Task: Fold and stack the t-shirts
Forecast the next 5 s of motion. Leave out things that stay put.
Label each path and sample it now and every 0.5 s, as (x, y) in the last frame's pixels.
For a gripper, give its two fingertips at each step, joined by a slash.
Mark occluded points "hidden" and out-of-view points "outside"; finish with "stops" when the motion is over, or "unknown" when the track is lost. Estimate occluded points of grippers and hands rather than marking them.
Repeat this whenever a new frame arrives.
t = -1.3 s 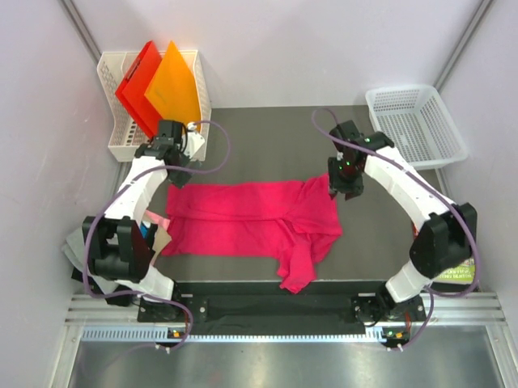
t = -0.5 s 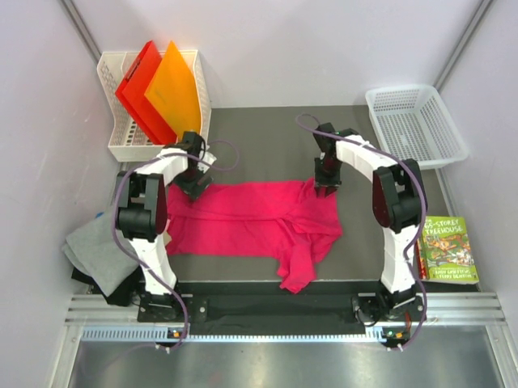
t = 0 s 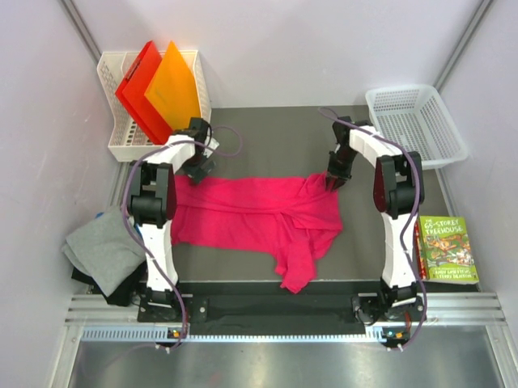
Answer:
pink-red t-shirt: (261, 220) (266, 216) (271, 213) (276, 209) stops
robot's left gripper: (172, 168)/(191, 184) (188, 161)/(209, 178) (183, 205)/(201, 222) (168, 198)/(187, 214) (163, 190)/(184, 205) (169, 212)/(188, 230) (168, 223)/(187, 240) (171, 223)/(190, 239) (172, 228)/(191, 243) (175, 230)/(190, 242) (180, 233)/(188, 238)
robot's right gripper: (328, 190)/(332, 191) (348, 163)/(351, 165) (336, 164)/(340, 164) (314, 194)/(317, 193) (314, 190)/(319, 189) (320, 213)/(332, 211) (322, 267)/(337, 266) (313, 270)/(326, 270) (314, 270)/(325, 270) (321, 270)/(324, 270) (323, 271)/(323, 271)

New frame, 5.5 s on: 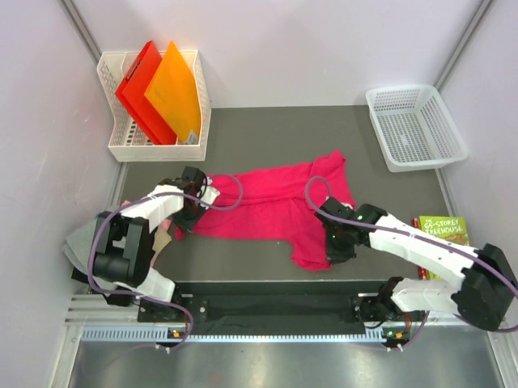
robot's left gripper: (185, 231)/(185, 231) (186, 230)/(186, 230) (181, 228)/(181, 229) (187, 211)/(187, 211) (185, 204)/(185, 204) (181, 194)/(188, 205) (175, 186)/(187, 204) (190, 201)/(203, 216) (186, 204)/(200, 218) (183, 205)/(197, 219) (182, 206)/(196, 220)
robot's right gripper: (331, 261)/(331, 261) (348, 265)/(348, 265) (345, 248)/(345, 248) (346, 205)/(346, 205) (341, 187)/(341, 187) (331, 163)/(337, 163) (340, 152)/(347, 153) (306, 197)/(316, 196) (301, 195)/(310, 194) (304, 193)/(304, 193) (302, 170)/(302, 170)

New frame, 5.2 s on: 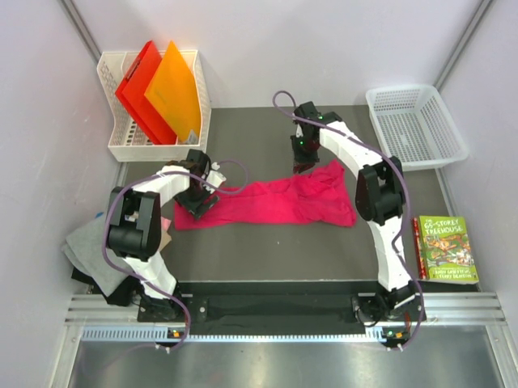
robot's right gripper: (295, 172)/(299, 172) (303, 162)/(321, 163) (330, 173)/(340, 175) (326, 179)/(332, 180) (327, 162)/(327, 162) (319, 163)/(333, 166) (320, 173)/(335, 174) (322, 207)/(335, 208) (312, 191)/(325, 193) (312, 199)/(323, 201) (327, 205)/(338, 207)

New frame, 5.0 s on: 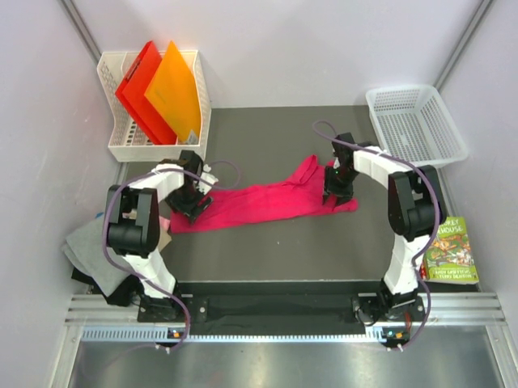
robot's left gripper: (176, 212)/(191, 224) (174, 206)/(189, 218) (185, 196)/(201, 209) (182, 202)/(198, 215) (180, 201)/(196, 215) (180, 204)/(196, 217) stops
robot's right gripper: (326, 204)/(337, 206) (334, 194)/(347, 196) (297, 179)/(309, 181) (299, 184)/(306, 185) (299, 189)/(306, 191) (302, 193)/(303, 193) (294, 187)/(294, 187) (285, 209)/(294, 210) (311, 175)/(320, 177) (317, 175)/(325, 177) (319, 179)/(326, 182)

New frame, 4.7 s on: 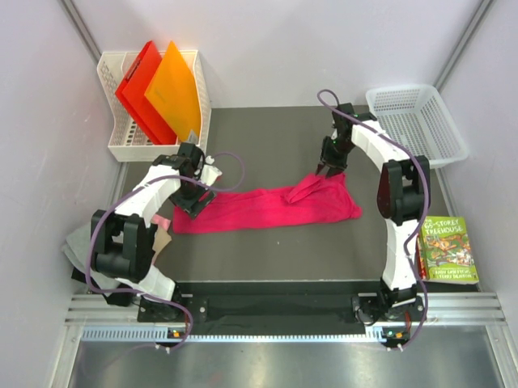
robot's left gripper: (178, 205)/(194, 219) (178, 205)/(194, 219) (178, 205)/(194, 219) (178, 207)/(194, 220) (179, 207)/(194, 220) (179, 208)/(194, 221) (178, 210)/(194, 223) (178, 211)/(194, 224) (178, 212)/(193, 225) (176, 217)/(192, 230) (177, 217)/(193, 230)
robot's right gripper: (318, 175)/(326, 178) (318, 184)/(324, 186) (318, 184)/(320, 185) (318, 177)/(318, 177) (322, 181)/(322, 181) (322, 206)/(323, 206) (321, 197)/(321, 197) (309, 170)/(309, 170) (318, 179)/(324, 182) (324, 176)/(331, 179) (318, 173)/(325, 177)

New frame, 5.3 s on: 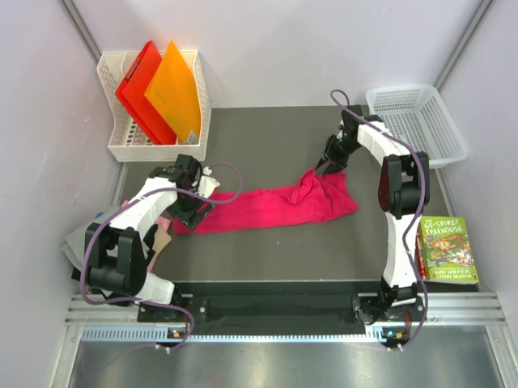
robot's right gripper: (315, 171)/(322, 175) (313, 165)/(319, 169) (312, 165)/(318, 169) (308, 170)/(314, 174) (311, 174)/(317, 177) (311, 173)/(317, 176) (304, 169)/(309, 172) (307, 171)/(313, 174) (306, 164)/(312, 167) (304, 167)/(310, 170) (303, 172)/(309, 175)

